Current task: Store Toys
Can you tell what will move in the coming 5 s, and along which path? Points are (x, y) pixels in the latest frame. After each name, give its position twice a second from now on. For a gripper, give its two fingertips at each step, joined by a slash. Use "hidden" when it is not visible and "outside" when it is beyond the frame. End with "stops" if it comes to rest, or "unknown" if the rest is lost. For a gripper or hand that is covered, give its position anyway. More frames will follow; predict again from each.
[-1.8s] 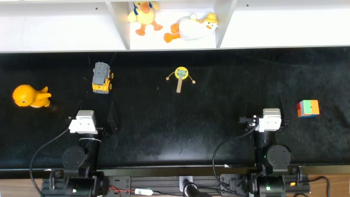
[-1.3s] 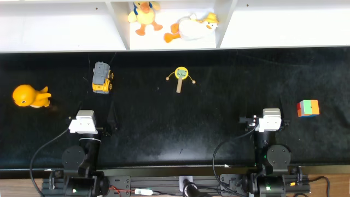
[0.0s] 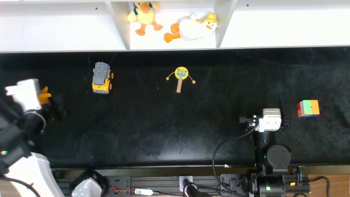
yellow dinosaur toy: (32, 96) (32, 96) (32, 96) (31, 94) (27, 85) (22, 76) (18, 48) (24, 41) (27, 37) (27, 37) (30, 34)
robot's left gripper: (35, 101)/(64, 95) (3, 119)/(34, 108) (5, 103)/(34, 95) (19, 98)/(30, 95) (25, 98)/(29, 97) (12, 76)/(16, 75) (9, 51)/(12, 49) (18, 34)/(21, 33) (19, 40)/(22, 39) (19, 39)/(22, 38) (24, 32)/(27, 31)

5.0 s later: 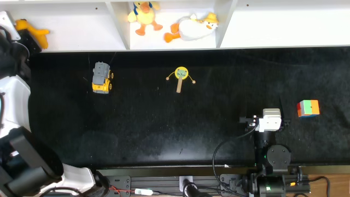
grey and yellow toy truck: (102, 78) (102, 78) (102, 78) (102, 78) (102, 78) (102, 78) (102, 78) (102, 78) (102, 77) (99, 71) (93, 47)
robot's left gripper: (24, 32)/(27, 31) (14, 34)/(38, 25) (15, 36)/(41, 25) (19, 43)/(44, 32) (27, 68)/(53, 57) (82, 88)/(110, 86) (86, 83)/(112, 83) (91, 79)/(110, 79) (94, 79)/(107, 79) (90, 72)/(103, 73) (81, 43)/(96, 44)

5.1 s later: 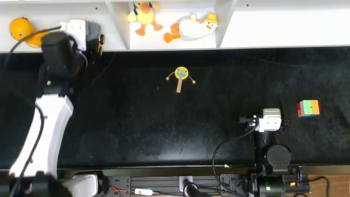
grey and yellow toy truck: (92, 40) (96, 29) stops
robot's left gripper: (83, 39)/(97, 40) (81, 27)/(108, 28) (74, 68)/(104, 69) (81, 98)/(111, 100) (79, 101)/(109, 102) stops
robot's right gripper: (247, 98)/(279, 97) (247, 98)/(279, 97) (247, 98)/(279, 97) (247, 98)/(279, 97) (247, 98)/(279, 97) (247, 98)/(279, 97) (232, 103)/(260, 97) (186, 102)/(213, 100) (172, 91)/(197, 91) (177, 92)/(193, 92) (181, 88)/(185, 88)

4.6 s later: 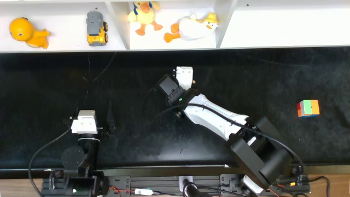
yellow rattle drum: (180, 78) hidden hidden hidden (250, 38) (250, 27) (251, 25) stops
robot's right gripper: (178, 91)/(191, 91) (182, 88)/(185, 88) (196, 94)/(199, 94) (258, 91)/(262, 92) (248, 64)/(251, 63) (240, 33)/(248, 32) (232, 52)/(259, 50) (243, 106)/(274, 105) (245, 107)/(277, 106) (275, 111)/(306, 110) (302, 116)/(331, 120)

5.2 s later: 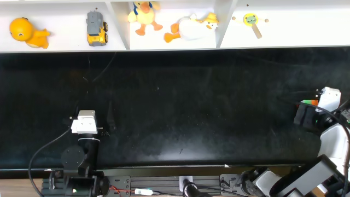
multicolored puzzle cube: (308, 108) (307, 108) (305, 108) (318, 77) hidden hidden hidden (310, 27) stops
robot's right gripper: (299, 112)/(327, 116) (295, 106)/(315, 109) (299, 104)/(314, 107) (313, 72)/(329, 75) (312, 34)/(327, 37) (296, 24)/(324, 28) (295, 45)/(325, 50) (269, 85)/(298, 89) (242, 101)/(271, 100) (247, 98)/(278, 98) (247, 98)/(278, 98)

